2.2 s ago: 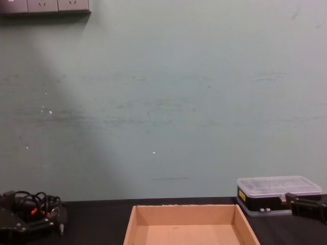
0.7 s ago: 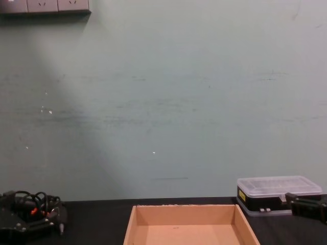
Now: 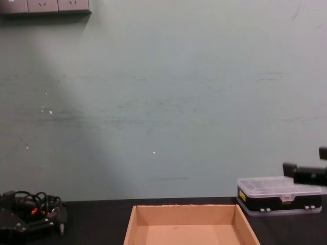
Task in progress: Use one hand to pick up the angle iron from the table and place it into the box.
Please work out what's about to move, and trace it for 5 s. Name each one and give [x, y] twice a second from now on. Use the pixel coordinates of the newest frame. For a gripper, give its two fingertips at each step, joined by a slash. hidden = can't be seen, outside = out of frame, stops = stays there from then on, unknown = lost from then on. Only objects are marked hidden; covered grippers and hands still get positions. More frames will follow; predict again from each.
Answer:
robot's right gripper: [286, 169]/[320, 152] [278, 131]/[298, 116] [272, 190]/[268, 163] outside/[261, 209] outside outside outside outside outside outside outside

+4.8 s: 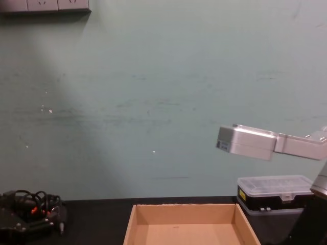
grey metal angle iron: hidden hidden hidden hidden hidden [208, 213] [211, 227] [211, 235] stops
robot's right gripper: outside outside outside [220, 223]/[214, 207] [200, 191]/[205, 179] [195, 209]/[203, 198] [199, 225]/[206, 213] [200, 231]/[210, 211] [200, 206]/[213, 181] [205, 194]/[207, 163] outside/[198, 203]

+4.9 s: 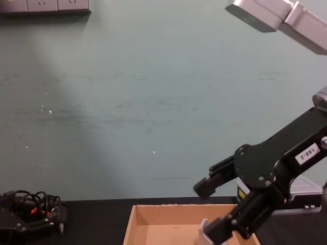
robot's right gripper: [212, 237]/[199, 195] outside outside outside outside outside outside outside outside outside [177, 202]/[177, 199]

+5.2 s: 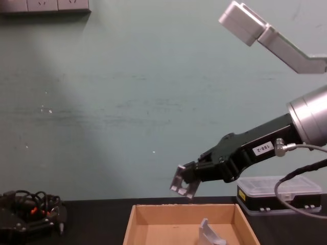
metal angle iron with holes: [185, 182] [201, 209] [217, 236] [221, 244] hidden hidden hidden hidden hidden hidden hidden
robot's right gripper: [184, 177]/[185, 175] [203, 210]/[204, 208] [221, 238]/[222, 236] outside/[225, 239] [217, 238]/[224, 219] [215, 208]/[228, 179] [212, 222]/[220, 188] outside outside outside outside

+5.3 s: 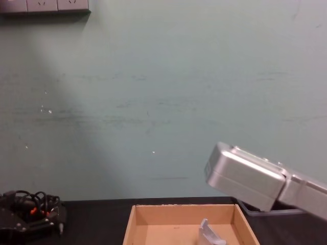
grey metal angle iron: hidden hidden hidden hidden hidden [174, 212] [172, 225] [170, 243] stops
robot's right gripper: outside outside outside outside outside/[188, 241] [172, 208]/[183, 190] [165, 239]/[176, 222] outside/[180, 229] [167, 239]/[188, 207] [231, 188]/[258, 165] [288, 211]/[320, 189]

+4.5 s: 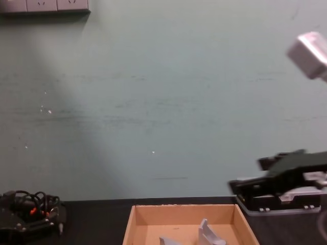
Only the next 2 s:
robot's right gripper: [231, 188]/[258, 165] [288, 211]/[320, 189] [294, 218]/[326, 196] stops

